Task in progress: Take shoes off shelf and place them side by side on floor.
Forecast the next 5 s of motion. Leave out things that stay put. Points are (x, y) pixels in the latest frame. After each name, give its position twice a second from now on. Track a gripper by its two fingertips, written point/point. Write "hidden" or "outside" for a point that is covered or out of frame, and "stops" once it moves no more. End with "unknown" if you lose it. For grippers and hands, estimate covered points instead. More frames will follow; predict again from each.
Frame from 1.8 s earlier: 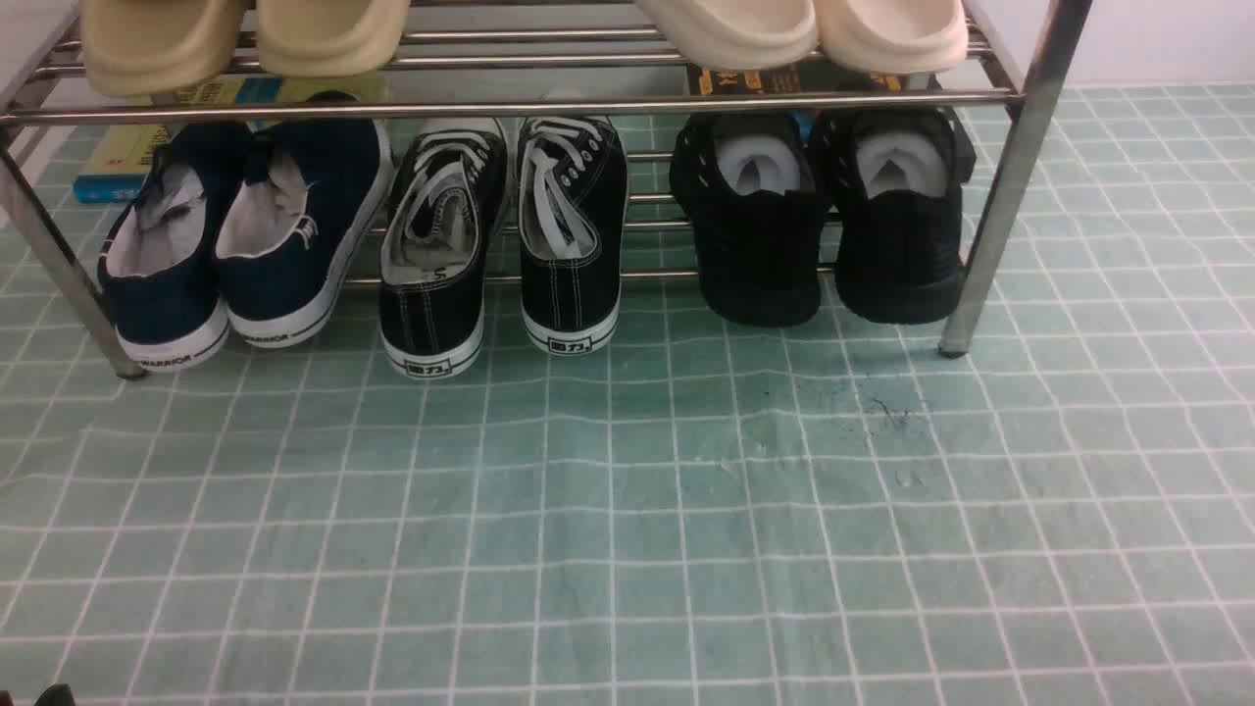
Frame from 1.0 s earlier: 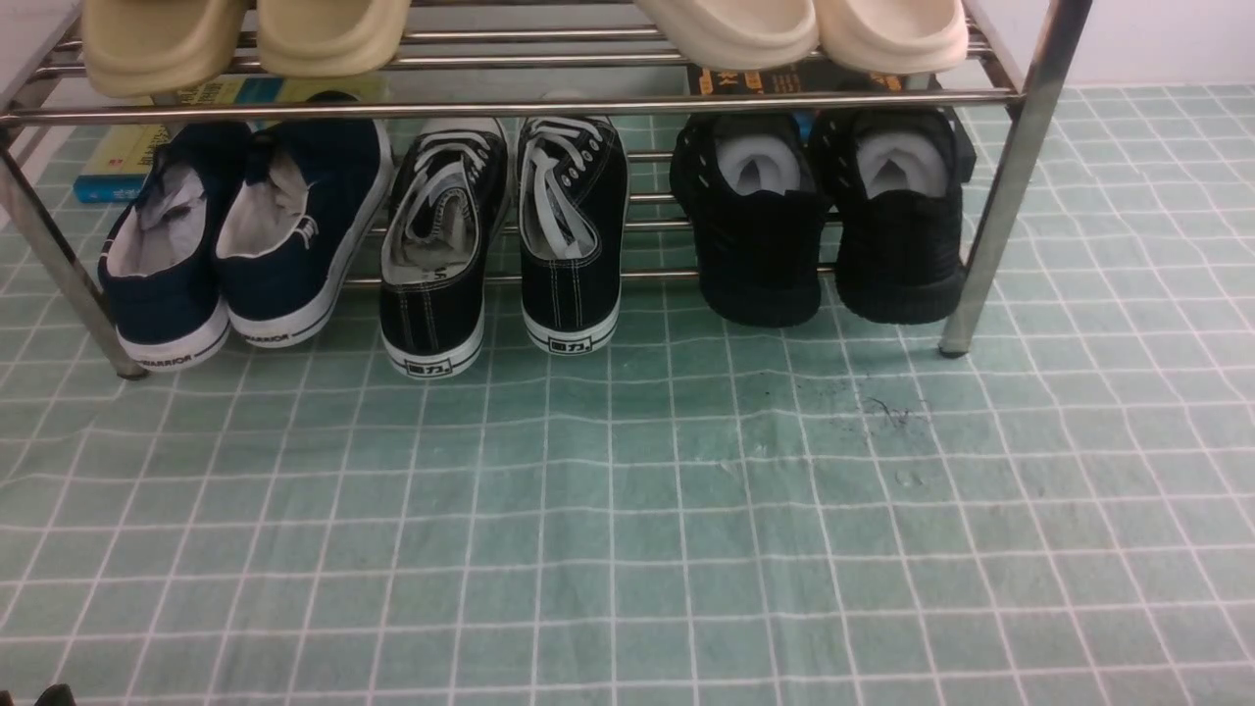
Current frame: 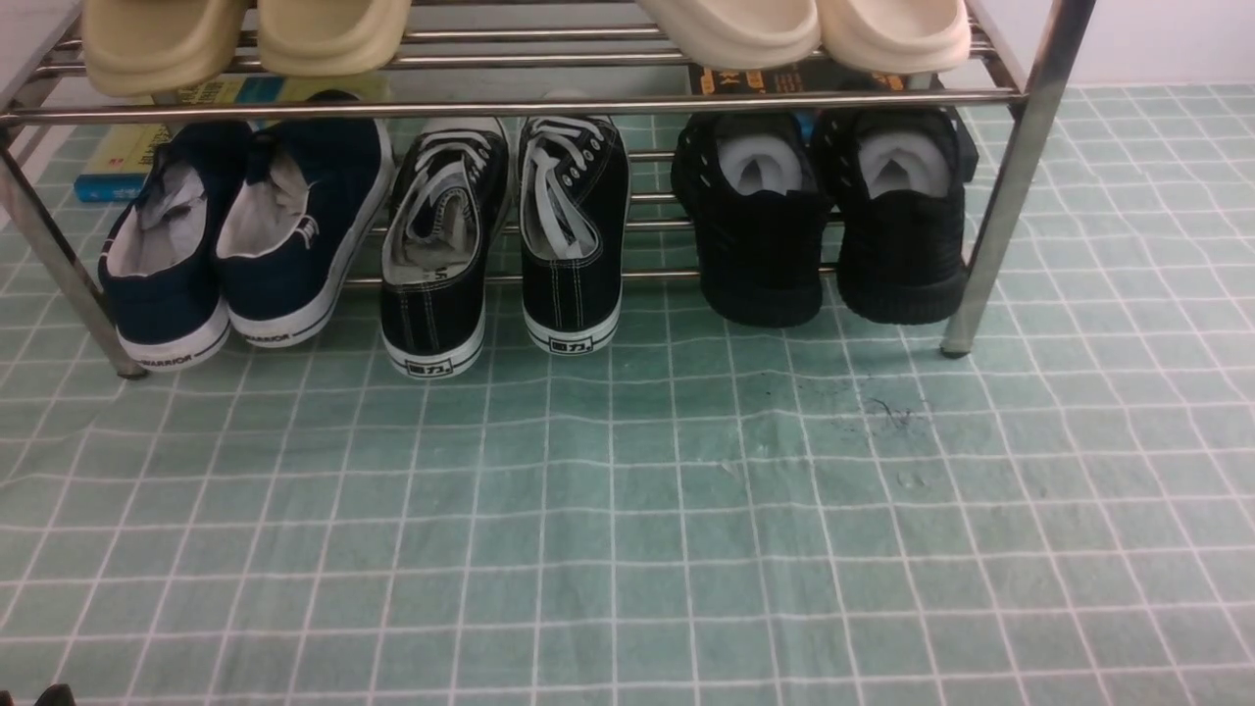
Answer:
black knit sneaker: (749, 212) (749, 212) (749, 212) (749, 212) (749, 212) (749, 212) (751, 216) (760, 256) (780, 351) (800, 449) (777, 477)
robot's right gripper: outside outside (930, 520)/(932, 519) (726, 303)/(770, 274) (680, 251)/(741, 196) (696, 233)/(755, 175) (703, 253)/(747, 216) (728, 278)/(730, 277) (739, 230)/(742, 229) (794, 499)/(798, 497) (703, 469)/(707, 466)

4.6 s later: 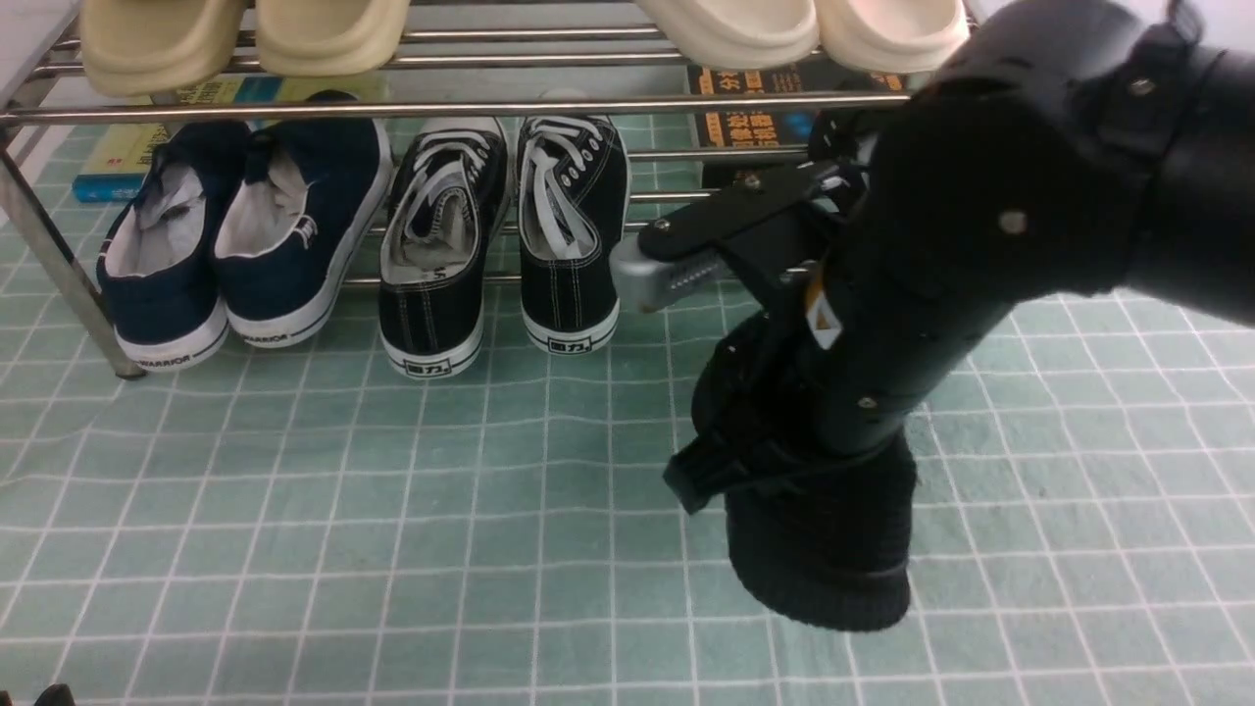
black knit sneaker: (804, 469) (770, 479) (735, 490) (722, 494) stops
black knit sneaker: (894, 208) (894, 208) (894, 208) (894, 208) (894, 208) (894, 208) (903, 241) (936, 349) (944, 423) (927, 445) (912, 464)
robot's right gripper: (767, 482)/(771, 479) (695, 470)/(699, 467) (653, 510)/(711, 482) (798, 310)/(799, 309) (832, 201)/(892, 166) (829, 220)/(887, 177) (866, 244)/(869, 243) (900, 291)/(903, 290) (943, 406)/(946, 404) (918, 425)/(923, 422) (891, 525)/(943, 490)

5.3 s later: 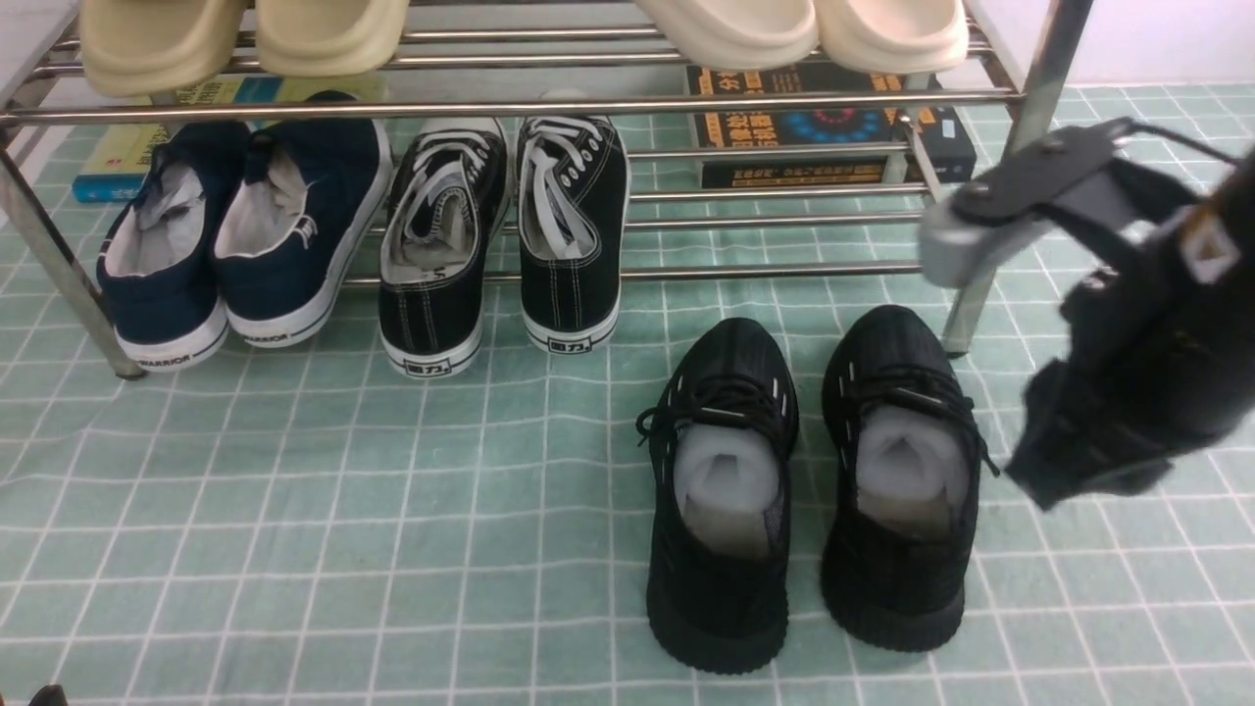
robot's right gripper: (1005, 487)/(1037, 461) outside outside outside outside outside outside outside stops

